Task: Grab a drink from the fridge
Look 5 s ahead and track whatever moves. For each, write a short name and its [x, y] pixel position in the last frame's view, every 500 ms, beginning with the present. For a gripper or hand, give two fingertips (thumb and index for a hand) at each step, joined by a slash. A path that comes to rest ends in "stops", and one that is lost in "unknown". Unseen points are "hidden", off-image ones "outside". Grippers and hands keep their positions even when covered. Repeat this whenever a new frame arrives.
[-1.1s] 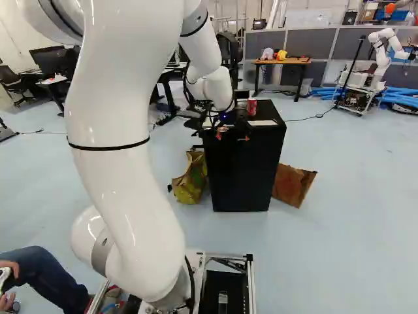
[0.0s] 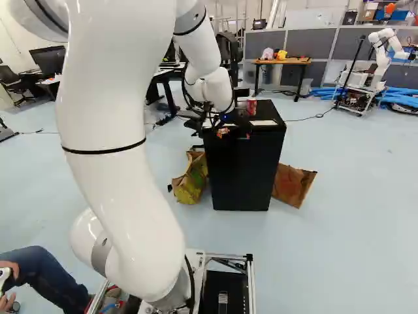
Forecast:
robot gripper: [221, 137]/[248, 137] [221, 132]/[250, 134] [225, 118]/[253, 121] [232, 111]/[258, 113] [236, 107]/[261, 109] [239, 106]/[263, 107] [241, 107]/[263, 107] [243, 108]/[261, 109] [246, 109]/[258, 109] [247, 108]/[258, 108] [248, 105]/[258, 105]

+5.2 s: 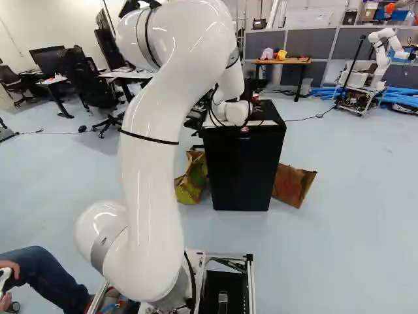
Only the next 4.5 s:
red soda can: [253, 102] [253, 100] [251, 98] [244, 99] [235, 101] [219, 107] [207, 117] [196, 127] [192, 135] [190, 137]
white game controller: [2, 281] [5, 288] [7, 294] hidden hidden hidden hidden hidden hidden hidden
robot gripper: [248, 104]/[259, 104] [248, 101]/[258, 101] [246, 100]/[256, 100] [239, 101]/[249, 101] [229, 103]/[240, 103] [214, 109]/[225, 109] [202, 119]/[213, 119] [190, 129]/[203, 129] [185, 136]/[198, 137] [184, 139]/[197, 139]
human hand on the right: [2, 273]/[17, 279] [6, 278]/[19, 284] [10, 282]/[21, 288] outside outside outside outside outside outside outside

